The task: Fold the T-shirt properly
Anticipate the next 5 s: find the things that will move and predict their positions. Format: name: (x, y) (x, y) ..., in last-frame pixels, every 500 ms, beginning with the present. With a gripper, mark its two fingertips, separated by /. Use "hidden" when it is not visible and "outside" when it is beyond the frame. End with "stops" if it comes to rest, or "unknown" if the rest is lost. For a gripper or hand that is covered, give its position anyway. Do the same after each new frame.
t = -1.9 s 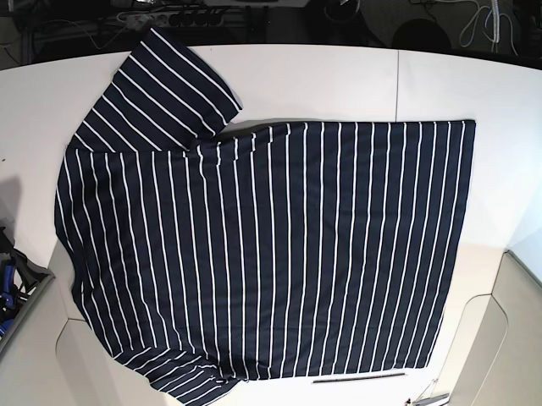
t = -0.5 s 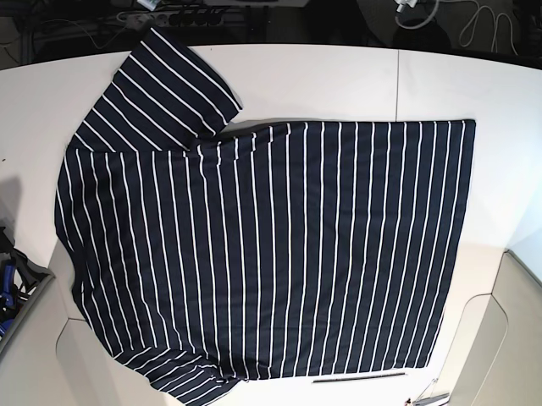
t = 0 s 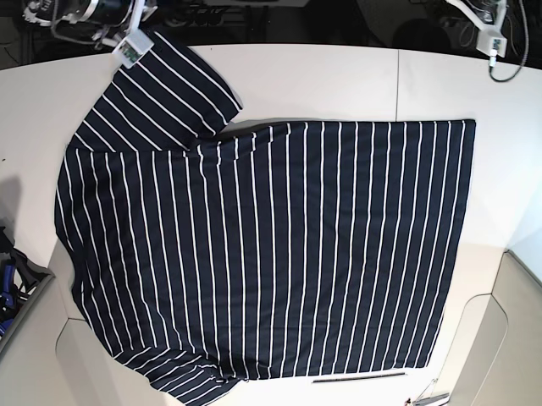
robot's left gripper: (439, 30)/(430, 28) (483, 72)/(457, 66) (500, 113)/(472, 108) (492, 129)/(467, 129) (485, 135)/(461, 135) (485, 132)/(460, 132) (478, 130)/(455, 130) (467, 130)/(444, 130) (451, 126)/(449, 126) (450, 131)/(448, 131) (468, 145)/(467, 145)
robot's right gripper: (181, 18)/(177, 21) (103, 83)/(79, 89) (99, 80)/(79, 81) (104, 86)/(85, 85) (109, 89)/(90, 90) (117, 81)/(98, 81) (125, 81)/(107, 80) (146, 81)/(128, 81) (134, 84)/(132, 84) (134, 83)/(133, 83) (116, 114)/(115, 114)

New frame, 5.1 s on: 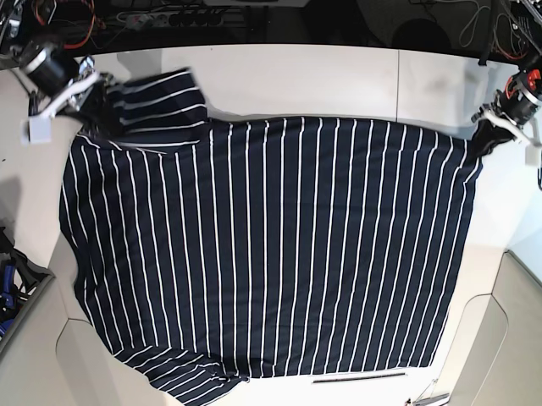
navy white-striped T-shirt: (258, 242) (259, 256) (260, 271) (261, 285) (261, 285) (261, 285) (261, 285) (262, 284) (259, 269) (256, 248) (254, 226)
robot's left gripper: (470, 158)/(468, 158) (481, 220)/(479, 220) (469, 245)/(467, 245) (467, 243)/(465, 243) (481, 239)/(464, 245) (496, 216)/(478, 226) (469, 214)/(448, 223) (453, 216)/(451, 217) (454, 217)/(452, 217) (464, 171)/(462, 171) (459, 125)/(457, 125)
robot's right gripper: (110, 137)/(110, 137) (93, 232)/(93, 232) (125, 267)/(124, 267) (130, 276)/(129, 276) (141, 251)/(116, 244) (66, 228)/(47, 214) (83, 220)/(66, 205) (102, 213)/(100, 212) (98, 200)/(96, 199) (88, 147)/(86, 147) (75, 110)/(73, 110)

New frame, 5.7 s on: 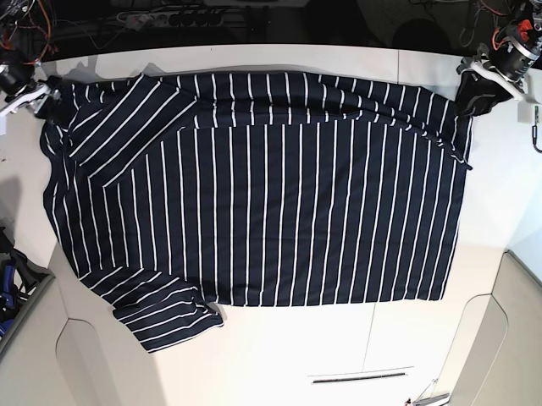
navy white-striped T-shirt: (251, 196) (251, 196) (251, 196) (251, 196) (251, 196) (251, 196) (252, 196) (252, 197) (247, 184) (240, 168) (235, 164)
robot's left gripper: (474, 116)/(457, 115) (518, 135)/(497, 137) (526, 202)/(502, 202) (493, 239)/(471, 246) (466, 252)/(441, 259) (451, 258)/(426, 266) (441, 261)/(430, 264) (436, 274)/(435, 274) (458, 266)/(456, 266) (460, 217)/(459, 216) (454, 202)/(453, 202)
robot's right gripper: (61, 126)/(47, 119) outside (51, 269)/(36, 259) (60, 261)/(42, 245) (67, 255)/(49, 238) (90, 260)/(72, 245) (95, 253)/(89, 249) (92, 255)/(91, 254) (66, 255)/(65, 255) (52, 215)/(51, 215) (49, 194)/(38, 184)

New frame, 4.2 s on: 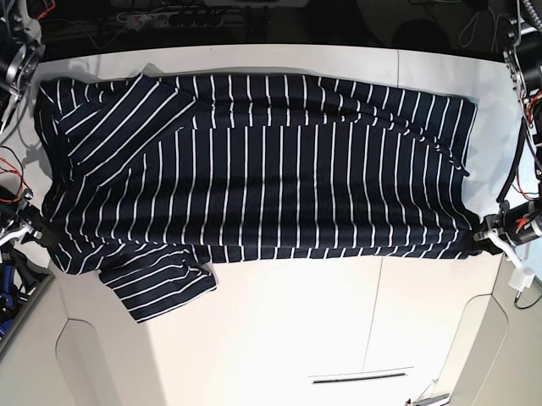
navy white-striped T-shirt: (244, 176) (238, 162) (234, 164) (235, 164) (235, 164) (236, 164) (237, 154) (238, 141) (241, 135) stops
robot's left gripper: (464, 251)/(463, 251) (455, 202)/(454, 202) (451, 202)/(450, 201) (452, 200)/(451, 200) (452, 200)/(451, 200) (452, 200)/(451, 200) (456, 213)/(454, 213) (450, 191)/(449, 191) (458, 160)/(457, 160) (460, 154)/(453, 150) (490, 181)/(477, 178)
robot's right gripper: (55, 245)/(55, 244) (53, 190)/(52, 189) (43, 203)/(31, 190) (22, 256)/(11, 241) (128, 259)/(105, 254) (125, 254)/(121, 253) (117, 252)/(116, 252) (67, 211)/(67, 211) (63, 158)/(62, 158) (78, 125)/(61, 122) (20, 151)/(16, 150)

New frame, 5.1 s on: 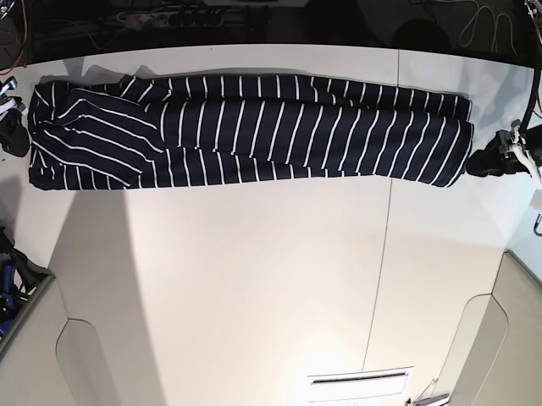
navy white-striped T-shirt: (244, 133) (244, 133) (244, 133) (244, 133) (220, 133) (200, 133) (194, 132) (193, 132) (193, 132) stops
robot's left gripper: (485, 175)/(469, 172) (469, 153)/(450, 152) (463, 142)/(445, 141) (450, 145)/(448, 145) (409, 165)/(406, 163) (276, 129)/(274, 126) (221, 120)/(202, 96) (219, 119)/(200, 94) (219, 119)/(200, 94) (219, 120)/(200, 96) (233, 145)/(212, 118)
robot's right gripper: (21, 154)/(21, 154) (80, 132)/(80, 132) (82, 144)/(82, 144) (83, 143)/(83, 143) (84, 141)/(84, 141) (84, 141)/(83, 141) (84, 157)/(74, 155) (44, 166)/(19, 161) (50, 141)/(29, 131) (75, 145)/(53, 138) (62, 138)/(59, 138)

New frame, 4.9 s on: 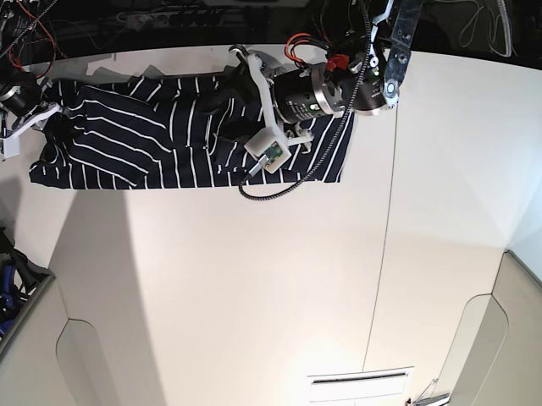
navy white-striped T-shirt: (193, 132) (176, 144) (199, 142) (221, 140) (230, 140) (231, 139) stops
robot's left gripper: (218, 132)/(198, 105) (316, 174)/(291, 156) (328, 166)/(302, 150) (385, 174)/(358, 164) (413, 179)/(387, 172) (387, 168)/(375, 161) (337, 142)/(328, 135) (342, 145)/(332, 138) (375, 150)/(368, 146) (285, 96)/(279, 89) (243, 74)/(237, 66)
robot's right gripper: (65, 139)/(62, 138) (39, 188)/(36, 188) (166, 183)/(162, 186) (274, 133)/(263, 148) (323, 103)/(306, 137) (280, 173)/(260, 197) (204, 189)/(204, 189) (289, 115)/(289, 115) (324, 127)/(324, 128) (196, 248)/(196, 248) (173, 216)/(173, 216)

